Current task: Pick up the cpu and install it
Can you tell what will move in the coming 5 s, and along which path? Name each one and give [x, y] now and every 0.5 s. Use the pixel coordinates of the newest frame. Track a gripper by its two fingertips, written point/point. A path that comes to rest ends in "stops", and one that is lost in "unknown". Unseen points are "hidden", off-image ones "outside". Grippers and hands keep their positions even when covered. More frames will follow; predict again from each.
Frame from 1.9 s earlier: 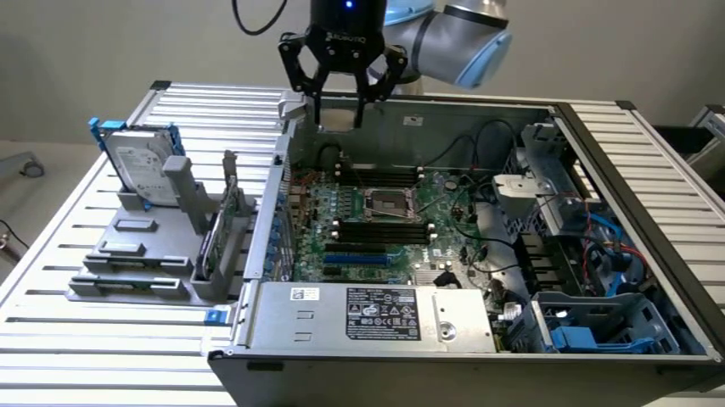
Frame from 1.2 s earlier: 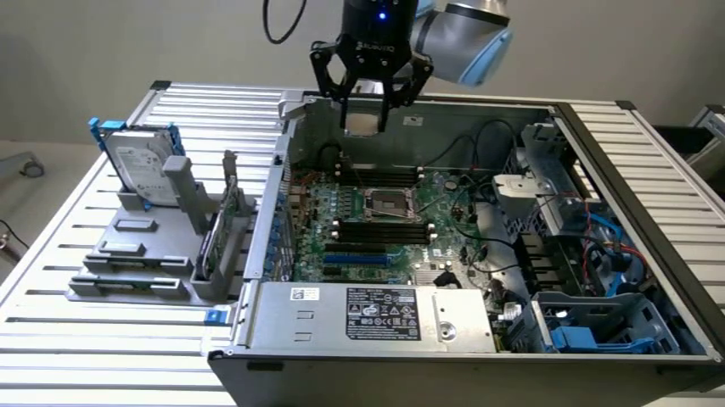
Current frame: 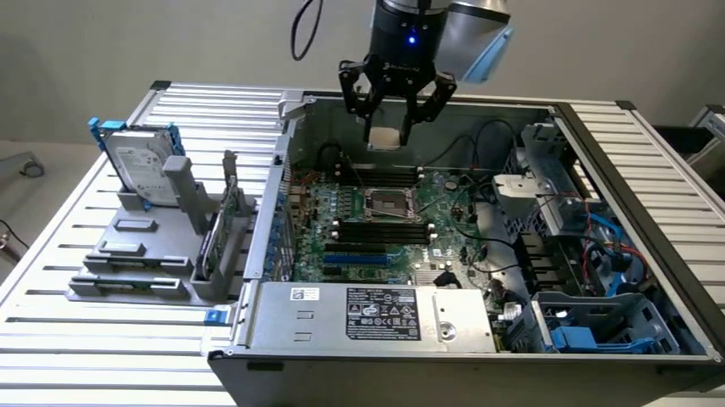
silver square CPU: [384, 138] [388, 144] [390, 149] [392, 153] [393, 157] [394, 161] stops
gripper: [400, 142]/[368, 140] [403, 148]/[371, 145] [407, 152]/[376, 150] [410, 156]/[379, 154] [410, 160]/[380, 158] [409, 164]/[379, 162] stops

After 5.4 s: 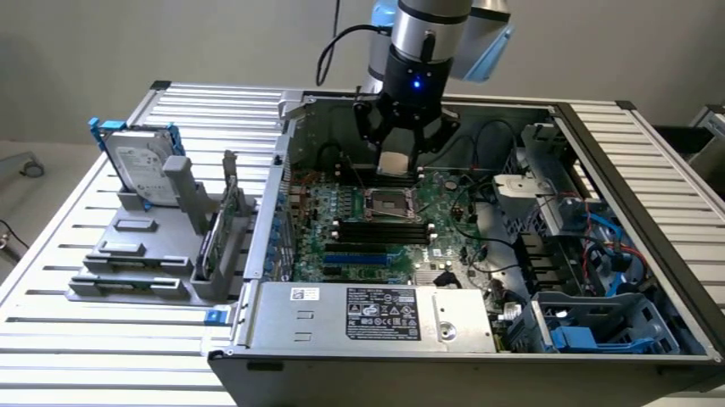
gripper: [409, 168]/[379, 163] [409, 168]/[380, 161] [409, 169]/[381, 161] [409, 170]/[381, 160] [409, 172]/[382, 161] [408, 175]/[383, 162] [408, 178]/[384, 164] [407, 181]/[385, 166] [406, 184]/[386, 167] stops

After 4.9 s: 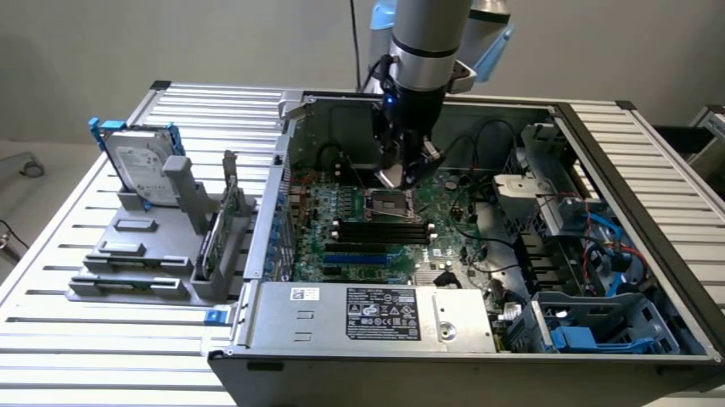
silver square CPU: [392, 175] [392, 177] [392, 179] [392, 180] [392, 182] [391, 184] [390, 188] stops
gripper: [405, 187]/[389, 169] [404, 189]/[390, 170] [404, 190]/[391, 170] [403, 192]/[393, 171] [402, 193]/[394, 173] [399, 196]/[391, 175] [396, 198]/[389, 178] [394, 201]/[390, 180] [393, 202]/[389, 181] stops

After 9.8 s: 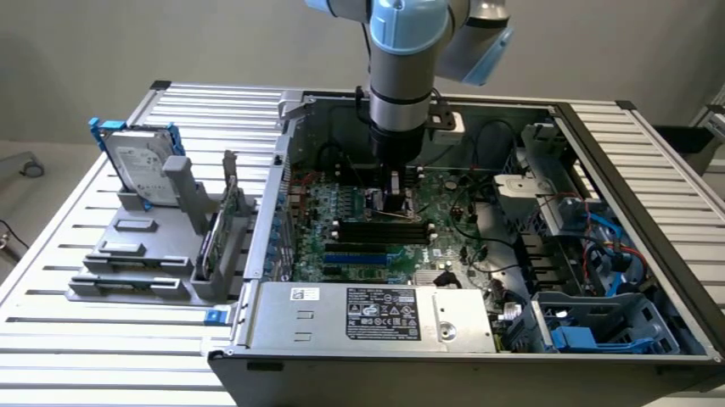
gripper: [390, 213]/[388, 192] [390, 213]/[389, 193] [390, 214]/[389, 193] [390, 214]/[389, 193] [390, 214]/[389, 193] [390, 215]/[389, 192] [390, 215]/[389, 191] [391, 212]/[389, 187] [391, 206]/[389, 182] [387, 201]/[386, 177] [381, 193]/[380, 177]

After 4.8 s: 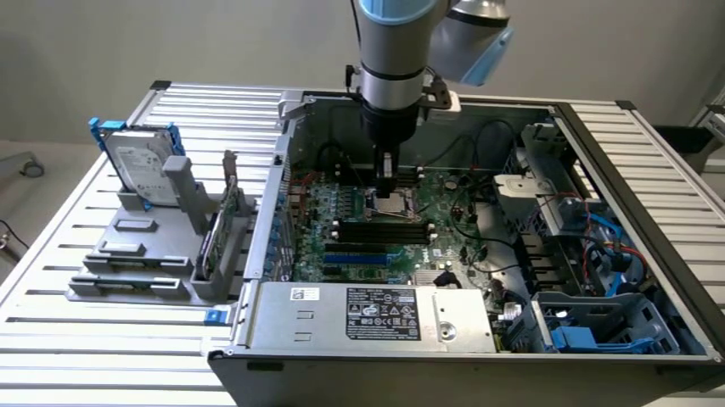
gripper: [383, 196]/[383, 177] [376, 189]/[376, 179] [370, 183]/[370, 182] [369, 183]/[369, 182] [369, 183]/[369, 182] [369, 183]/[369, 182] [372, 182]/[372, 182] [386, 182]/[386, 182] [400, 180]/[400, 179] [415, 175]/[415, 175] [431, 172]/[431, 171]

